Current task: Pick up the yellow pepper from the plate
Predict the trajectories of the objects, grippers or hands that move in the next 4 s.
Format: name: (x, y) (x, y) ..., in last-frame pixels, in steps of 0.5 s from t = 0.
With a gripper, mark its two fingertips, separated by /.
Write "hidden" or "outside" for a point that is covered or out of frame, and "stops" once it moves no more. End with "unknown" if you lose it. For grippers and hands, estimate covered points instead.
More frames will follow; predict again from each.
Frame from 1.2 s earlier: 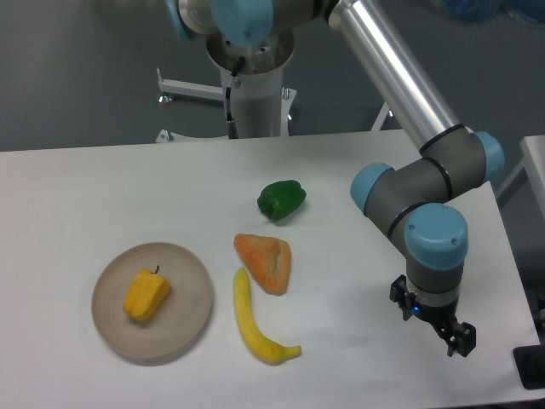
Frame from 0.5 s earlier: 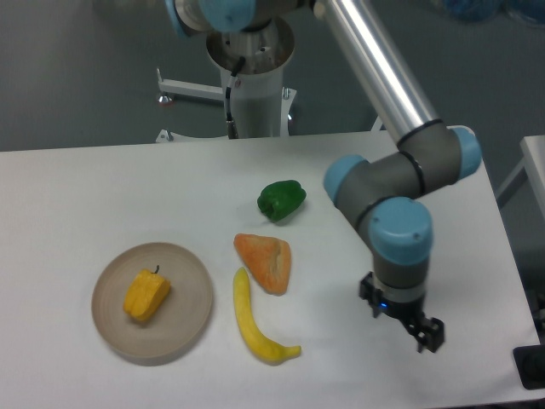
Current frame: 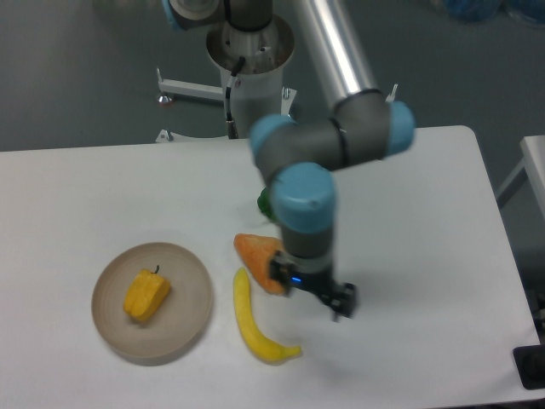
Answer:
yellow pepper: (146, 295) (146, 295) (146, 295) (146, 295) (146, 295) (144, 295) (147, 296) (188, 299) (264, 298)
gripper: (334, 314)/(289, 292) (224, 286)/(179, 269) (179, 276)/(136, 258) (174, 280)/(133, 262) (167, 286)/(128, 267) (162, 288)/(132, 273) (156, 286)/(138, 277) (199, 287)/(181, 276) (287, 294)/(268, 282)

